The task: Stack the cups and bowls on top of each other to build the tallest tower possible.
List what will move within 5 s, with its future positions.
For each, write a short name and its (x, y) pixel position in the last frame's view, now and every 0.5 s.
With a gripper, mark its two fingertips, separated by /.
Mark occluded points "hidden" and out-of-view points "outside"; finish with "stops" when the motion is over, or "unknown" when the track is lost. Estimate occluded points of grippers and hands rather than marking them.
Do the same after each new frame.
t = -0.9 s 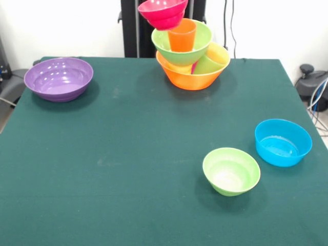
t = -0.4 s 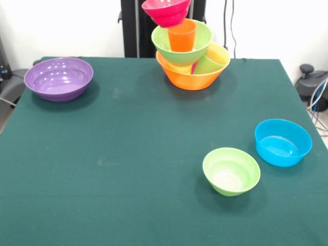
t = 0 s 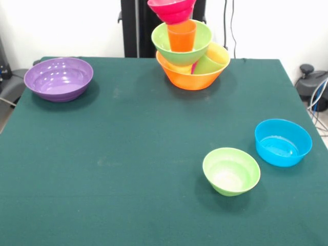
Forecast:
pink bowl: (172, 7) (175, 5) (171, 9) (168, 14) (168, 15) (172, 14) (175, 14) (175, 16) (177, 17) (180, 17) (180, 17)
black gripper: outside outside outside (186, 1)/(191, 4) (186, 4)/(192, 6) (190, 3)/(195, 6) (192, 4)/(197, 7) (192, 6)/(197, 9) (194, 9)/(199, 12) (197, 9)/(202, 12) (197, 8)/(204, 12)

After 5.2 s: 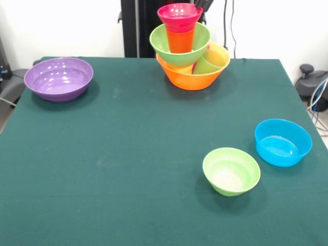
pink bowl: (180, 17) (174, 17) (172, 16) (171, 16) (170, 16) (161, 15) (132, 27) (127, 45) (125, 58) stops
orange cup: (180, 38) (176, 37) (175, 36) (174, 36) (173, 35) (168, 33) (159, 30) stops
large green bowl: (180, 44) (177, 43) (176, 42) (175, 42) (175, 42) (171, 40) (171, 36) stops
black gripper: (197, 8)/(204, 12) (189, 7)/(207, 16) (189, 7)/(207, 16) (189, 7)/(207, 16) (190, 7)/(208, 16) (190, 7)/(208, 16) (191, 6)/(209, 15) (190, 7)/(208, 16) stops

